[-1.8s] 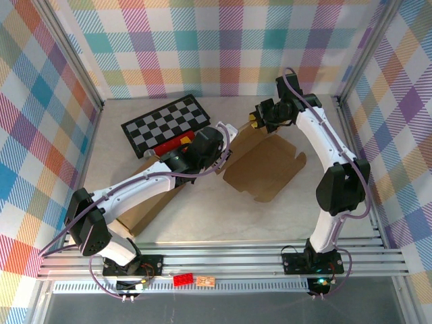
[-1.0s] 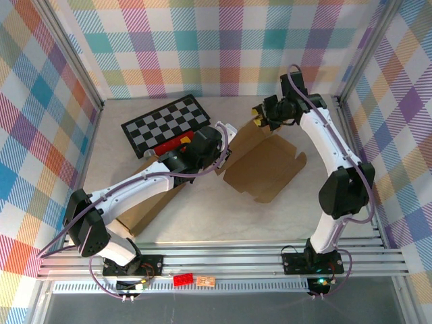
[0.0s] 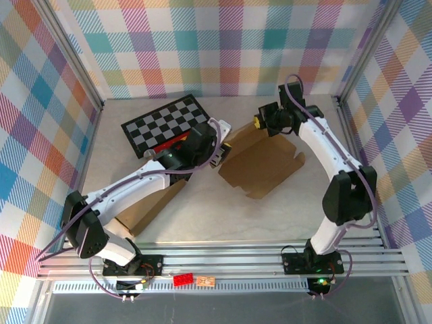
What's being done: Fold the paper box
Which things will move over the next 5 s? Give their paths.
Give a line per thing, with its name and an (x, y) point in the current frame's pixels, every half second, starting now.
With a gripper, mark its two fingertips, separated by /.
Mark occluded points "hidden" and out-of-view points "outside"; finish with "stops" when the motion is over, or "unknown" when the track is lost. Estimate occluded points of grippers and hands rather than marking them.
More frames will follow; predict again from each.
brown cardboard box with lid and flaps: (261, 159) (260, 161) (260, 162) (259, 161) (260, 160) (270, 173) stops
robot's left gripper: (213, 136)/(225, 145) (201, 123)/(215, 121) (214, 136)/(225, 131) (221, 136)/(230, 132) (214, 132)/(224, 126) (209, 164)/(214, 160) (222, 181)/(231, 176) (225, 181)/(234, 174) (229, 178)/(236, 173) (237, 166)/(244, 162) (239, 163)/(247, 158)
robot's right gripper: (255, 121)/(255, 121) (254, 129)/(254, 129) (254, 129)/(254, 130) (251, 128)/(251, 128) (251, 126)/(251, 126) (255, 133)/(255, 133) (256, 129)/(256, 129) stops

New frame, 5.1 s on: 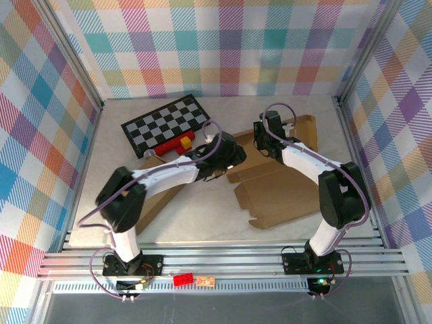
brown cardboard box with lid and flaps: (271, 171) (268, 165) (260, 153) (260, 151) (262, 152) (269, 156) (268, 154) (267, 151) stops
robot's left gripper: (232, 158)/(241, 154) (189, 143)/(194, 140) (190, 151)/(196, 150) (194, 154)/(201, 154) (200, 158)/(208, 160) (207, 165)/(215, 169) (211, 164)/(220, 168) (218, 159)/(226, 163) (219, 158)/(228, 162) (219, 157)/(228, 160) (220, 156)/(228, 158)
robot's right gripper: (257, 129)/(257, 129) (256, 128)/(256, 128) (254, 122)/(254, 122) (249, 127)/(249, 127) (247, 126)/(247, 126) (246, 127)/(246, 128) (246, 124)/(246, 125) (247, 122)/(247, 122) (247, 122)/(247, 122) (244, 125)/(245, 125) (242, 127)/(242, 127)

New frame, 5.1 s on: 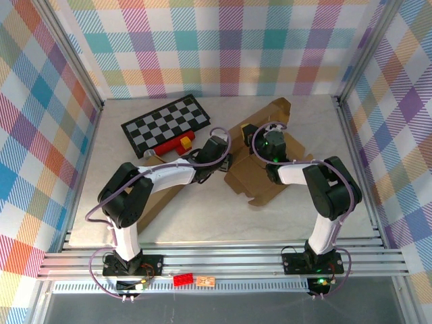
brown cardboard box with lid and flaps: (264, 153) (262, 154) (261, 156) (259, 157) (257, 156) (255, 154) (253, 153) (254, 151) (254, 146) (252, 138) (253, 130)
robot's left gripper: (220, 156)/(229, 158) (221, 154)/(227, 154) (220, 153)/(221, 153) (217, 148)/(217, 148) (202, 138)/(202, 137) (204, 141)/(205, 141) (204, 142)/(205, 142) (205, 140)/(206, 139) (206, 139)/(206, 139) (203, 133)/(203, 133) (205, 128)/(205, 128)
robot's right gripper: (242, 127)/(242, 127) (243, 127)/(243, 127) (244, 127)/(244, 127) (244, 120)/(247, 136) (282, 103)/(288, 119) (284, 114)/(291, 129) (287, 120)/(296, 133) (285, 124)/(295, 135) (281, 118)/(287, 127) (283, 109)/(291, 119) (300, 87)/(309, 97)

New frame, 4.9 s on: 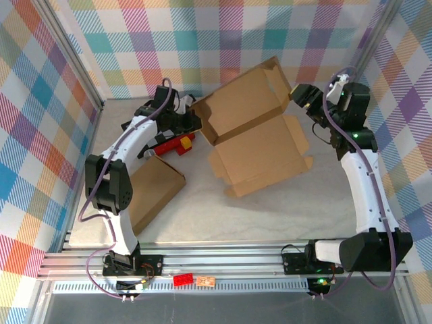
brown cardboard box with lid and flaps: (251, 128) (256, 134) (258, 137) (256, 142) (254, 145) (253, 148) (253, 150) (252, 152) (253, 151) (253, 156) (251, 170)
robot's left gripper: (202, 127)/(202, 127) (208, 131)/(209, 131) (210, 134)/(210, 134) (208, 135)/(209, 135) (207, 135)/(207, 135) (206, 138)/(206, 137) (204, 139)/(205, 139) (205, 140)/(205, 140) (204, 139)/(205, 139) (205, 139)/(206, 138) (208, 154)/(209, 153)
robot's right gripper: (295, 90)/(305, 99) (298, 76)/(305, 84) (292, 81)/(296, 86) (283, 88)/(288, 91) (269, 95)/(278, 96) (263, 102)/(274, 100) (274, 105)/(275, 105) (273, 108)/(279, 107) (278, 112)/(279, 112) (280, 113)/(282, 113) (280, 136)/(281, 136)

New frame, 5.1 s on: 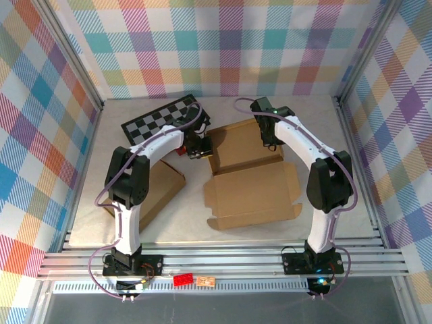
brown cardboard box with lid and flaps: (250, 174) (250, 173) (249, 173) (249, 173) (249, 175) (249, 173) (242, 158) (239, 150) (241, 152) stops
robot's left gripper: (209, 155)/(210, 155) (210, 154)/(213, 153) (212, 156)/(212, 156) (208, 157)/(215, 156) (208, 155)/(220, 153) (206, 150)/(218, 147) (201, 161)/(213, 157) (185, 186)/(196, 181) (198, 178)/(207, 172) (213, 156)/(221, 148) (210, 155)/(216, 148)
robot's right gripper: (279, 139)/(280, 139) (280, 139)/(281, 139) (280, 140)/(281, 139) (280, 141)/(281, 141) (281, 146)/(282, 146) (290, 152)/(291, 152) (288, 157)/(289, 157) (284, 171)/(284, 171) (282, 176)/(283, 177) (268, 187)/(268, 188) (252, 193)/(252, 194)

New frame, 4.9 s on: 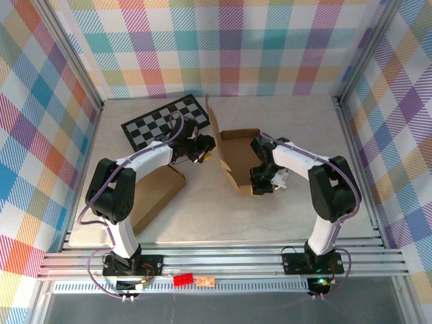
brown cardboard box with lid and flaps: (241, 154) (240, 154) (243, 153) (243, 153) (244, 152) (248, 152) (260, 163) (261, 167) stops
robot's left gripper: (210, 154)/(216, 147) (210, 158)/(216, 151) (210, 158)/(216, 152) (211, 156)/(217, 150) (212, 153)/(218, 146) (207, 149)/(215, 143) (190, 150)/(201, 145) (193, 158)/(207, 160) (210, 154)/(223, 161) (219, 153)/(225, 156) (222, 155)/(226, 158)
robot's right gripper: (254, 193)/(254, 193) (247, 186)/(251, 199) (248, 162)/(257, 180) (229, 125)/(245, 130) (219, 132)/(227, 133) (230, 126)/(231, 126) (255, 120)/(256, 120) (266, 132)/(266, 132) (267, 134)/(268, 134) stops

